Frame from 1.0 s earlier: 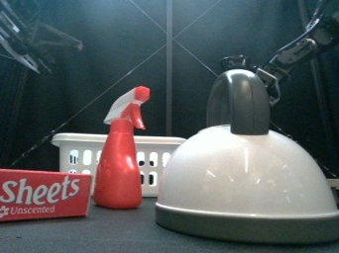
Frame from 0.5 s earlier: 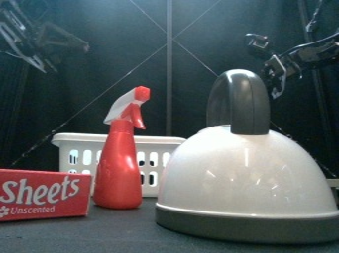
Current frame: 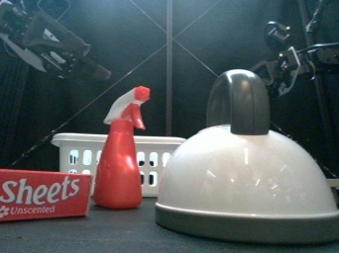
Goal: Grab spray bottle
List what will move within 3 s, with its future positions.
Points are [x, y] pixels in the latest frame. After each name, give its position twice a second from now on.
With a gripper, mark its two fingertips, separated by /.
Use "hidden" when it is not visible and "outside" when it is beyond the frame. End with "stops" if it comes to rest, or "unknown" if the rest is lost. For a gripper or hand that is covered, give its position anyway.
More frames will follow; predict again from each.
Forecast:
robot's left gripper: [102, 62]/[82, 39] [111, 79]/[88, 62] [129, 103]/[111, 91] [132, 120]/[113, 112] [133, 124]/[112, 117] [134, 125]/[114, 120] [135, 117]/[119, 111]
robot's right gripper: [236, 81]/[235, 91] [239, 77]/[233, 90] [241, 77]/[233, 89] [242, 79]/[234, 91] stops

